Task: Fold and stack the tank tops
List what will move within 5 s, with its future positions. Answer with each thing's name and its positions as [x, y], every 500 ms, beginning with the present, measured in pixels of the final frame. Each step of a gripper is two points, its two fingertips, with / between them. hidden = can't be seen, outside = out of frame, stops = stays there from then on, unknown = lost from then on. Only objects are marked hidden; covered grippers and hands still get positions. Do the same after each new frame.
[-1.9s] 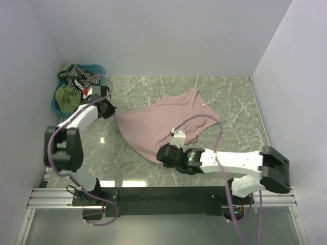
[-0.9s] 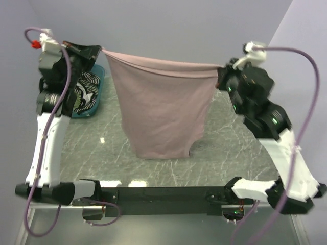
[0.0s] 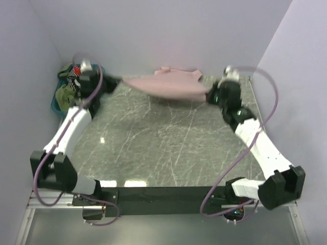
pink tank top: [171, 86] [170, 122] [165, 127] [158, 128] stops
robot's left gripper: [121, 79]/[121, 79] [123, 147]/[123, 147] [116, 144]/[116, 144] [109, 121]/[109, 121] [104, 115]/[110, 107] [134, 149]/[135, 148] [144, 168]/[149, 167] [145, 177]/[150, 176] [148, 180]/[151, 179] [149, 181]/[150, 180] [150, 181]/[150, 181]
robot's right gripper: [206, 94]/[206, 94] [199, 155]/[199, 155] [186, 170]/[186, 170] [151, 174]/[152, 174] [146, 166]/[155, 164] [185, 138]/[192, 140] [195, 137]/[201, 140] [194, 137]/[199, 139] [193, 135]/[199, 137] [192, 133]/[198, 135] [192, 137]/[194, 138]

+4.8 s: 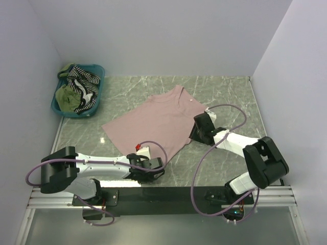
pink tank top: [157, 129] [157, 131] [156, 130] [154, 128] [156, 131] [157, 139] [156, 142] [153, 139] [153, 138] [155, 140] [155, 140]
robot's left gripper: [150, 180]/[150, 180] [151, 184]/[151, 184] [152, 176]/[152, 176] [146, 163]/[146, 163] [149, 173]/[149, 173] [147, 194]/[147, 194] [148, 193]/[148, 193] [142, 174]/[142, 174] [142, 179]/[142, 179] [141, 191]/[141, 191] [142, 184]/[142, 184]
robot's right gripper: [191, 135]/[196, 138] [195, 138]/[195, 138] [197, 131]/[197, 131] [183, 115]/[183, 115] [190, 129]/[190, 129] [197, 148]/[197, 148] [196, 146]/[196, 146] [185, 128]/[185, 128] [188, 134]/[188, 134] [195, 151]/[195, 151] [192, 143]/[192, 143]

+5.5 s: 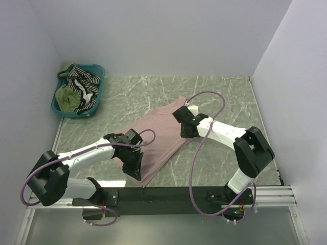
pink tank top: [152, 139] [152, 138] [155, 139] [157, 141] [157, 143] [157, 144] [158, 141] [161, 128] [163, 121] stops
robot's left gripper: [140, 179]/[140, 179] [138, 173]/[138, 173] [139, 173]/[139, 173] [145, 184]/[146, 184] [150, 181]/[160, 183] [137, 150]/[144, 145] [125, 137]/[130, 131] [135, 107]/[141, 102] [142, 94]/[151, 88] [112, 112]/[120, 104] [108, 147]/[114, 140]
robot's right gripper: [188, 135]/[188, 135] [188, 134]/[188, 134] [190, 140]/[190, 140] [191, 147]/[193, 147] [188, 132]/[197, 134] [174, 100]/[182, 101] [181, 105]/[188, 105] [195, 103]/[200, 104] [201, 100]/[208, 104] [183, 120]/[192, 122] [176, 146]/[183, 146]

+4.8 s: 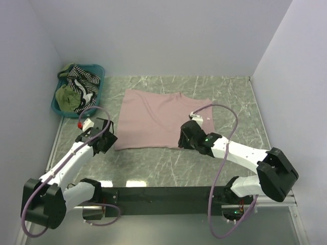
robot's left gripper: [109, 146]/[114, 140] [110, 151]/[116, 145] [115, 148]/[116, 147] [115, 147]/[115, 147] [114, 147]/[114, 147] [115, 145]/[115, 145] [115, 145]/[115, 145] [114, 145]/[114, 145] [115, 138]/[115, 138] [118, 129]/[118, 129] [118, 120]/[118, 120]
robot's right gripper: [179, 142]/[186, 143] [176, 147]/[182, 148] [178, 146]/[184, 146] [176, 147]/[183, 147] [175, 146]/[180, 145] [174, 149]/[180, 148] [178, 151]/[178, 151] [181, 149]/[181, 149] [181, 148]/[181, 148] [183, 138]/[183, 138] [181, 131]/[181, 131]

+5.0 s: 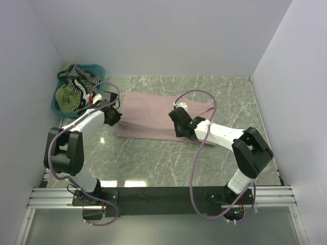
robot's left gripper: [118, 121]/[118, 121] [121, 114]/[121, 114] [121, 115]/[121, 115] [112, 116]/[123, 105] [114, 113]/[123, 105] [119, 97]/[128, 92] [121, 93]/[128, 90] [124, 93]/[129, 90] [125, 92]/[128, 90] stops
robot's right gripper: [181, 132]/[181, 132] [181, 127]/[181, 127] [181, 127]/[181, 127] [177, 118]/[183, 117] [190, 109]/[197, 110] [179, 92]/[184, 94] [176, 91]/[181, 93] [177, 94]/[182, 95] stops

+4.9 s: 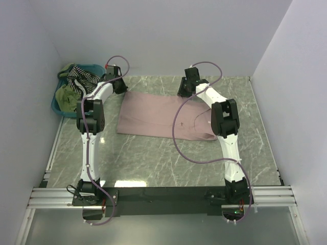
robot's left gripper: [127, 91]/[127, 91] [127, 91]/[127, 91] [125, 90]/[125, 90] [124, 91]/[124, 91] [122, 97]/[122, 97] [121, 108]/[121, 108] [119, 111]/[119, 111] [119, 113]/[119, 113] [118, 114]/[118, 114] [117, 114]/[117, 114] [118, 112]/[118, 111]
robot's right gripper: [178, 95]/[181, 96] [180, 96]/[180, 96] [182, 94]/[182, 94] [184, 96]/[184, 96] [184, 103]/[184, 103] [184, 110]/[184, 110] [183, 115]/[183, 115] [184, 119]/[184, 119] [182, 117]/[182, 117] [181, 120]/[184, 121] [188, 115]/[191, 116]

